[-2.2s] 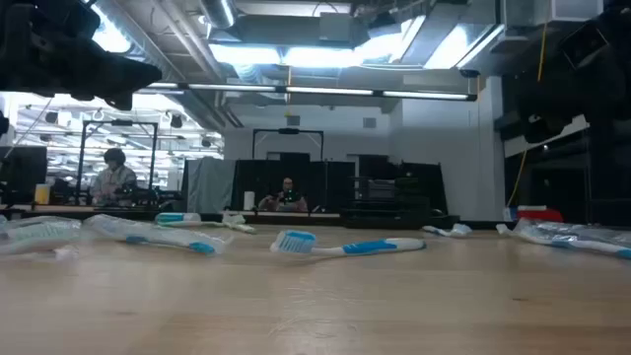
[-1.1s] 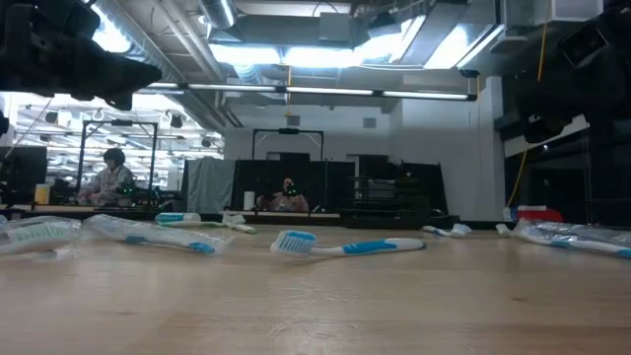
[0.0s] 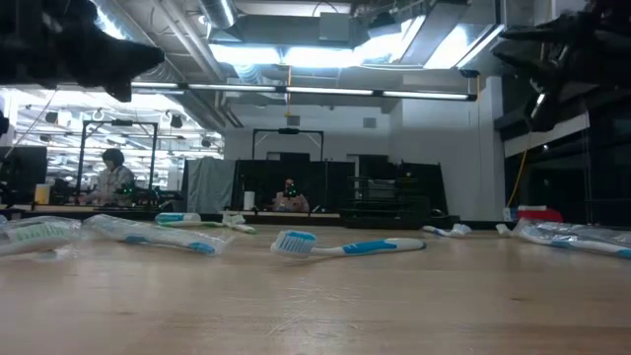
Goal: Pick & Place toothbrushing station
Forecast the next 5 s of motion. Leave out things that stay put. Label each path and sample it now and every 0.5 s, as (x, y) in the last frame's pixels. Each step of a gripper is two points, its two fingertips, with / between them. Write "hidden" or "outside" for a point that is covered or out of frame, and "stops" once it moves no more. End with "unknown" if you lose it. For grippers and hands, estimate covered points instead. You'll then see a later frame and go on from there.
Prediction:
robot's left gripper: (165, 55)/(162, 52) outside outside outside outside outside (205, 9)/(214, 3) (179, 22)/(192, 15) (197, 2)/outside outside outside
robot's right gripper: (498, 36)/(492, 53) outside outside outside outside outside (510, 17)/(515, 29) (554, 147)/(574, 155) (548, 213)/(567, 216) (506, 230)/(530, 233) (506, 240)/(517, 241)

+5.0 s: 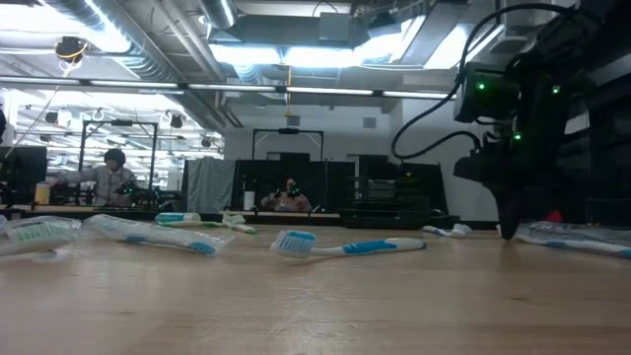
plastic-wrapped blue toothbrush: (579, 240) (529, 200) (432, 125) (418, 119) (408, 125) (405, 135) (405, 143) (405, 156) (412, 171) (415, 179) (414, 179)
robot's right gripper: (506, 240)/(517, 241) (427, 178)/(427, 178) (401, 82)/(401, 82) (400, 74)/(400, 74) (396, 80)/(396, 80) (395, 94)/(395, 94) (396, 103)/(396, 103) (397, 118)/(397, 118) (417, 130)/(417, 130) (419, 128)/(420, 128) (415, 135)/(422, 141)

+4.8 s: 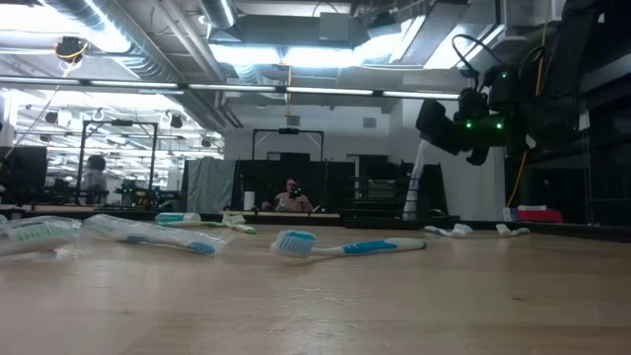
robot's right gripper: (420, 135)/(425, 138) (419, 125)/(428, 133) (435, 93)/(437, 109) (533, 4)/(509, 55) outside outside outside outside outside (572, 254)/(522, 237) outside

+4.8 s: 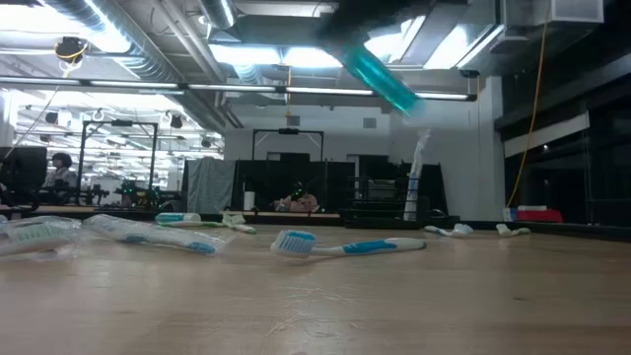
small teal mouthwash bottle: (378, 78) (366, 69) (355, 60) (357, 72) (379, 115) (380, 131) (382, 147) (379, 158) stops
robot's right gripper: (310, 34)/(311, 35) outside (325, 13)/(333, 16) (350, 54)/(357, 56) (371, 94)/(378, 95) (372, 120)/(380, 121) (381, 126)/(389, 128) (377, 137)/(385, 139) (374, 140)/(382, 141) (379, 142)/(387, 143) (379, 137)/(387, 138)

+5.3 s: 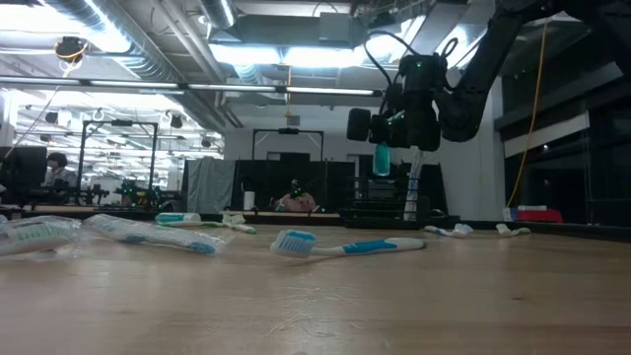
small teal mouthwash bottle: (382, 158) (381, 158) (380, 163) (381, 158) (384, 156) (382, 155) (375, 147) (368, 139) (347, 147) (371, 187) (390, 227)
robot's right gripper: (377, 134)/(385, 136) (377, 135)/(385, 136) (374, 142)/(381, 143) (374, 137)/(382, 139) (377, 135)/(384, 137) (375, 135)/(382, 137) (370, 132)/(377, 135) (359, 104)/(366, 107) (333, 115)/(338, 119) (347, 134)/(360, 145) (381, 169)/(395, 174)

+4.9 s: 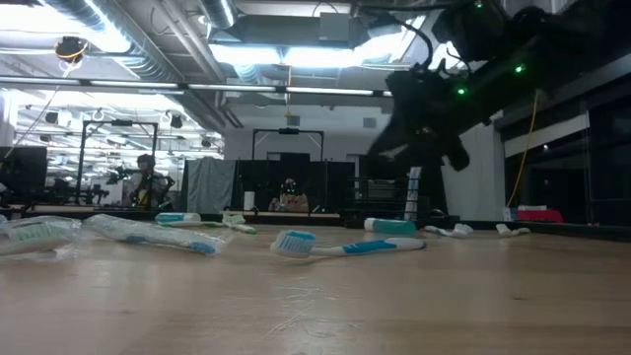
small teal mouthwash bottle: (390, 227) (389, 227) (389, 227) (389, 227) (389, 227) (396, 228) (400, 228) (386, 201) (365, 120) (369, 149) (382, 148)
robot's right gripper: (370, 157)/(387, 168) (371, 175)/(381, 178) (360, 206)/(367, 206) (363, 209)/(374, 209) (365, 209)/(374, 208) (362, 226)/(372, 225) (372, 229)/(379, 227) (358, 193)/(363, 191) (353, 105)/(361, 104) (362, 127)/(369, 127) (375, 128)/(383, 128)

